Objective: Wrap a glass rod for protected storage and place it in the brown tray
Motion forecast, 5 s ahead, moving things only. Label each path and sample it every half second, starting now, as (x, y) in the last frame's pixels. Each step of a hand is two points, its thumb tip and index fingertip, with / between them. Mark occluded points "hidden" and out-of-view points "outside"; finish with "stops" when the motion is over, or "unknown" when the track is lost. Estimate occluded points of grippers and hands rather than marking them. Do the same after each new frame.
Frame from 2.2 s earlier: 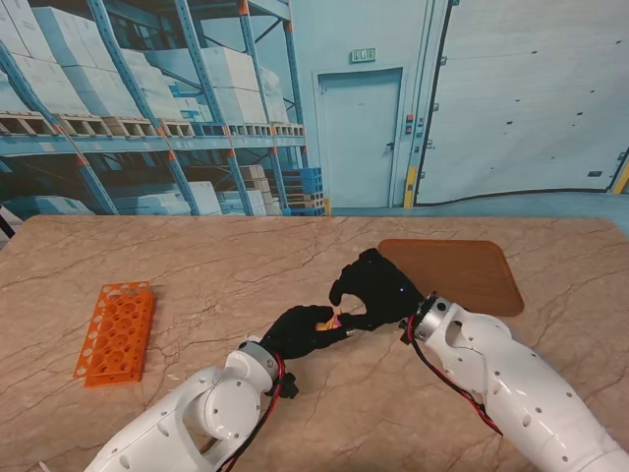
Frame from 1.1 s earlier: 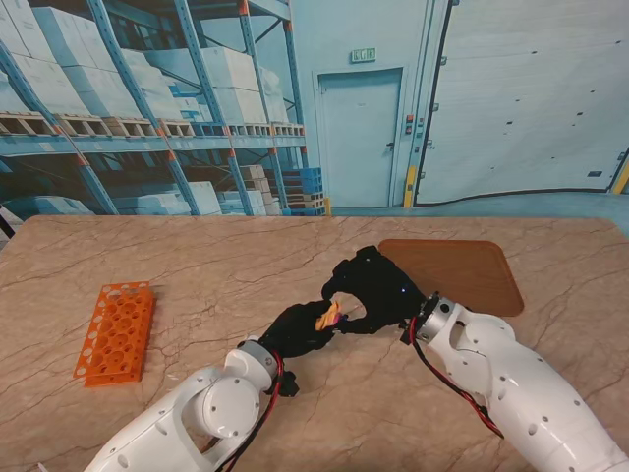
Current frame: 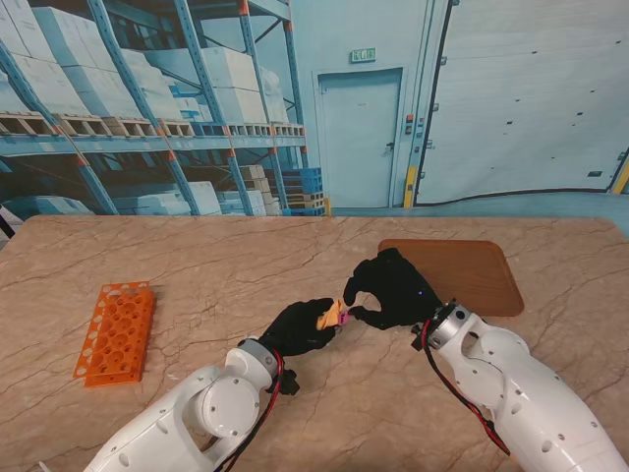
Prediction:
left hand: (335, 330)/(332, 302) (336, 331)/(332, 303) (348, 325)/(331, 305) (345, 325)/(332, 304) (344, 325)/(333, 303) (337, 331)/(334, 304) (333, 329)/(331, 302) (329, 330)/(325, 302) (349, 328)/(326, 300) (340, 318)/(328, 296) (333, 321)/(330, 296)
right hand: (350, 312)/(349, 302) (346, 313)/(345, 306) (344, 312)/(343, 305) (351, 316)/(347, 305) (355, 323)/(347, 309) (348, 323)/(341, 310) (341, 317)/(336, 308) stops

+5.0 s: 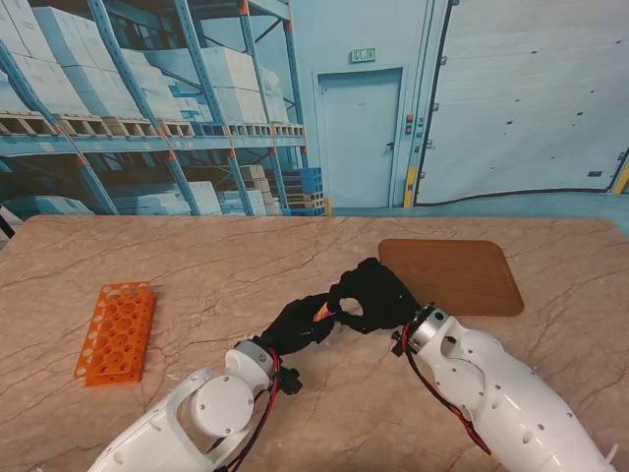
rod wrapped in orange cloth: (314, 323) (316, 321) (313, 311) (310, 296) (313, 283) (320, 281) (322, 281) (325, 283) (331, 284) (342, 282) (373, 260)
left hand: (333, 322)/(330, 296) (336, 322)/(331, 292) (336, 312)/(335, 290) (333, 295)/(336, 283) (337, 278)/(339, 265) (349, 270)/(347, 259) (349, 268)/(347, 256) (347, 266)/(346, 253) (346, 267)/(345, 247) (352, 283)/(347, 247) (348, 292)/(342, 256)
right hand: (337, 316)/(333, 308) (341, 312)/(337, 305) (352, 308)/(347, 301) (349, 314)/(348, 299) (328, 320)/(329, 301) (313, 313)/(319, 294) (323, 316)/(314, 296) (319, 313)/(315, 292) (322, 298)/(322, 283) (333, 292)/(336, 274) (356, 268)/(373, 249)

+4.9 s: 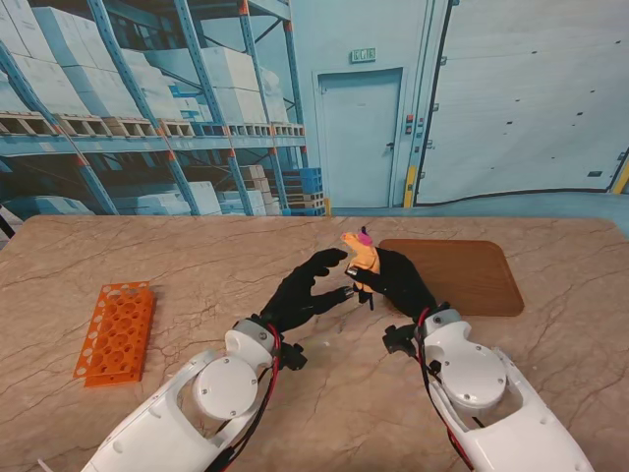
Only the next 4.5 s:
rod wrapped in orange cloth: (366, 264) (411, 243) (432, 248) (438, 265) (438, 277) stops
left hand: (351, 291)/(345, 255) (331, 299)/(328, 262) (316, 300)/(314, 266) (306, 297)/(303, 264) (303, 291)/(301, 259) (303, 288)/(298, 254) (297, 290)/(294, 252) (285, 302)/(285, 256) (278, 312)/(282, 264) (270, 322)/(280, 272)
right hand: (349, 271)/(367, 254) (395, 251)/(408, 226) (424, 257)/(429, 235) (436, 274)/(434, 254) (439, 286)/(437, 261) (443, 288)/(436, 256) (405, 278)/(402, 241) (352, 285)/(349, 244) (349, 305)/(342, 257) (345, 324)/(335, 270)

